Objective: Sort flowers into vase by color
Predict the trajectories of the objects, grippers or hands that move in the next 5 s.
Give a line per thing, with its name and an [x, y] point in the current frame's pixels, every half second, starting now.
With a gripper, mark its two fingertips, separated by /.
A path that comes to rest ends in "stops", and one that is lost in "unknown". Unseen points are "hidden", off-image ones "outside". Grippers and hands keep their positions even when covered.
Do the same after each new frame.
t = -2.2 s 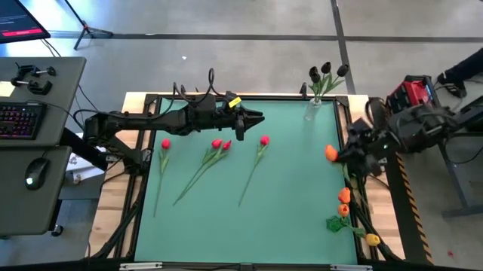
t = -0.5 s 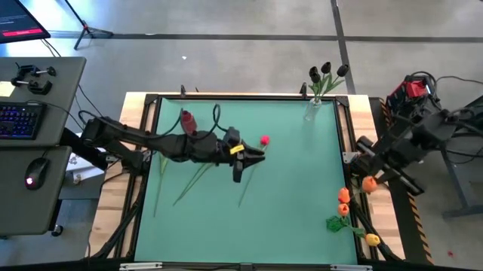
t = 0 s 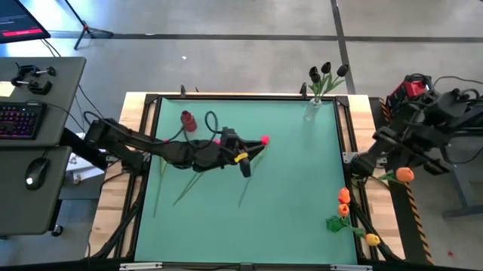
orange tulip: [386, 176] [386, 199] [377, 212] [369, 217] [363, 222] [365, 227] [364, 232] [358, 234] [352, 235] [348, 236] [344, 236]
robot's left gripper: [262, 142]/[264, 145] [275, 152]/[277, 154] [276, 153]/[278, 155] [277, 156]/[279, 158] [278, 157]/[279, 159] [278, 158]/[280, 160] [278, 158]/[280, 161] [278, 154]/[280, 157] [289, 150]/[290, 153] [295, 157]/[295, 162] [309, 181]/[309, 183]
robot's right gripper: [394, 182]/[394, 182] [400, 203]/[400, 203] [389, 214]/[389, 214] [373, 224]/[373, 224] [374, 225]/[372, 224] [388, 222]/[371, 217] [375, 221]/[361, 216] [396, 216]/[380, 214] [413, 169]/[394, 165] [386, 172]/[370, 166] [366, 160]/[358, 157]

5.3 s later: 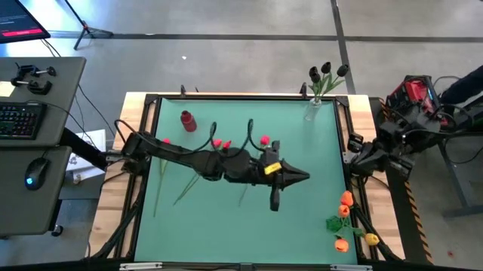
orange tulip: [341, 236] [341, 236] [341, 236] hidden hidden [354, 232] stops
robot's left gripper: [309, 177]/[309, 177] [308, 192]/[308, 192] [292, 181]/[292, 181] [288, 190]/[288, 190] [286, 191]/[286, 191] [289, 187]/[289, 187] [276, 164]/[277, 166] [239, 150]/[245, 156] [234, 147]/[238, 154] [253, 142]/[258, 147] [260, 144]/[266, 148]
robot's right gripper: [356, 167]/[355, 167] [356, 186]/[356, 186] [344, 237]/[344, 237] [329, 253]/[329, 253] [338, 242]/[338, 242] [343, 228]/[343, 228] [339, 195]/[339, 195] [328, 172]/[328, 169] [299, 172]/[303, 161] [289, 150]/[296, 141] [300, 112]/[307, 103]

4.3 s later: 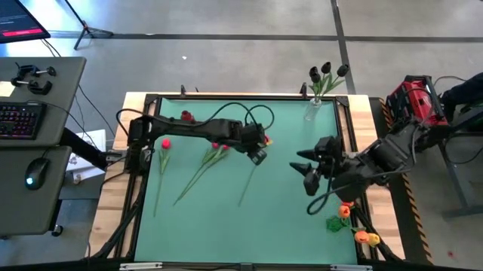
red tulip: [256, 163] [256, 163] [254, 163] [250, 157] [233, 131] [208, 90] [177, 75] [176, 73] [178, 75] [181, 79] [186, 88]
robot's left gripper: [251, 146]/[256, 151] [258, 143]/[263, 147] [257, 146]/[263, 149] [259, 146]/[261, 147] [258, 119]/[258, 119] [214, 75]/[214, 75] [180, 61]/[180, 61] [174, 58]/[174, 58] [174, 59]/[174, 59] [181, 66]/[181, 66] [183, 75]/[187, 76]
robot's right gripper: [291, 164]/[297, 155] [295, 121]/[303, 112] [301, 104]/[309, 95] [298, 101]/[306, 93] [298, 100]/[306, 92] [298, 95]/[306, 87] [289, 97]/[297, 89] [276, 98]/[284, 91] [274, 99]/[282, 91] stops

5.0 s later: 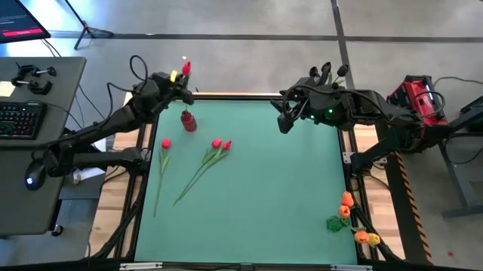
red tulip: [162, 169] [162, 169] [162, 169] [162, 169] [162, 169] [162, 169] [163, 169] [165, 169] [173, 166] [185, 144] [172, 102]
robot's left gripper: [183, 75]/[187, 76] [174, 78]/[179, 80] [169, 85]/[174, 87] [171, 120]/[176, 121] [169, 143]/[174, 144] [162, 147]/[168, 147] [166, 149]/[172, 151] [170, 150]/[172, 151] [176, 147]/[176, 147] [185, 125]/[185, 125] [168, 89]/[168, 89]

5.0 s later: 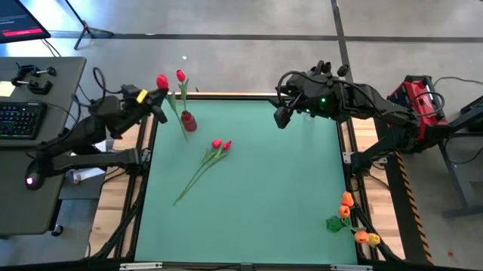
red tulip: [172, 102] [171, 95] [170, 87] [169, 83] [169, 84] [168, 85] [170, 87] [173, 91] [172, 92] stops
robot's left gripper: [168, 89]/[168, 89] [157, 74]/[157, 74] [158, 69]/[158, 69] [164, 69]/[164, 69] [159, 65]/[159, 65] [163, 68]/[163, 68] [162, 72]/[162, 72] [170, 78]/[171, 78] [160, 75]/[166, 77] [166, 79]/[176, 82] [168, 88]/[181, 92]

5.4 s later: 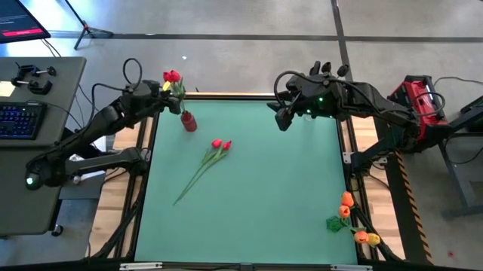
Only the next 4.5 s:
red tulip: [201, 166] [201, 166] [201, 166] [201, 166] [201, 166] [201, 166] [201, 170] [206, 164] [202, 137] [184, 104]
robot's left gripper: [170, 91]/[183, 94] [162, 90]/[174, 95] [172, 121]/[182, 127] [192, 144]/[199, 149] [204, 148]/[211, 153] [209, 146]/[216, 151] [214, 151]/[215, 152] [223, 148]/[223, 148] [213, 119]/[213, 119] [178, 78]/[179, 79]

